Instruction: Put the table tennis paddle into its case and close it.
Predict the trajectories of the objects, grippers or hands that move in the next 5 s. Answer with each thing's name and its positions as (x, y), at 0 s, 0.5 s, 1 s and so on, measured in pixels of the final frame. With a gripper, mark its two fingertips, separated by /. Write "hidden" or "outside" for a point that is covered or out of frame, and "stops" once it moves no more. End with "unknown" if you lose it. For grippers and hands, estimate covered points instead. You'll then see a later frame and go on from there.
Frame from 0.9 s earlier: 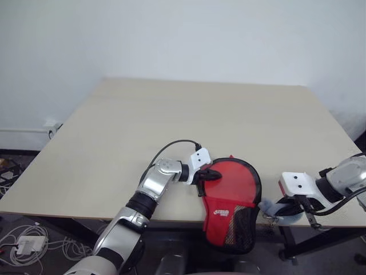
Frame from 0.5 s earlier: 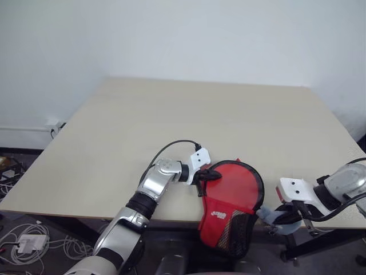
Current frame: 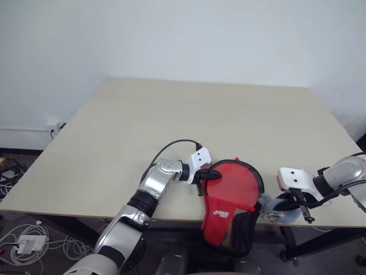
blue and white plush keychain: (281, 210) (280, 199) (280, 196) (278, 195) (276, 193) (276, 194) (277, 198) (278, 220) (278, 239) (280, 248) (281, 257)
left gripper: (222, 175)/(221, 177) (222, 175)/(221, 177) (222, 175)/(221, 177) (221, 175)/(220, 177) (220, 174)/(218, 177) (221, 175)/(219, 177) (224, 176)/(223, 178) (229, 178)/(227, 180) (231, 179)/(229, 181) stops
right gripper: (272, 202)/(273, 209) (272, 178)/(274, 197) (284, 172)/(295, 196) (287, 175)/(304, 195) (277, 182)/(295, 191) (268, 190)/(280, 194) (271, 197)/(277, 200) (276, 219)/(281, 223) (276, 238)/(281, 242) (277, 248)/(282, 252) (278, 258)/(284, 262)

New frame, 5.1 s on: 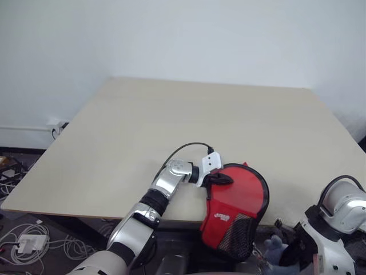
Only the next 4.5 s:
red and black paddle case: (236, 210) (236, 209) (235, 208) (231, 207) (225, 206) (223, 206) (218, 185) (232, 144) stops
blue and white plush keychain: (281, 260) (271, 255) (237, 257) (268, 253) (245, 260) (246, 251) (226, 241) (217, 183) (212, 176) (213, 177)
left gripper: (234, 181)/(232, 183) (234, 180)/(232, 182) (233, 179)/(232, 182) (226, 173)/(224, 175) (218, 172)/(216, 174) (196, 165)/(195, 167) (184, 163)/(183, 165) (184, 165)/(183, 166) (183, 165)/(182, 167) (170, 161)/(169, 163)
right gripper: (279, 264)/(284, 267) (267, 245)/(287, 257) (257, 223)/(288, 241) (246, 161)/(246, 185) (252, 168)/(241, 181) (244, 170)/(239, 176) (236, 153)/(234, 155) (254, 122)/(252, 125) (255, 127)/(253, 130) (254, 119)/(241, 127)

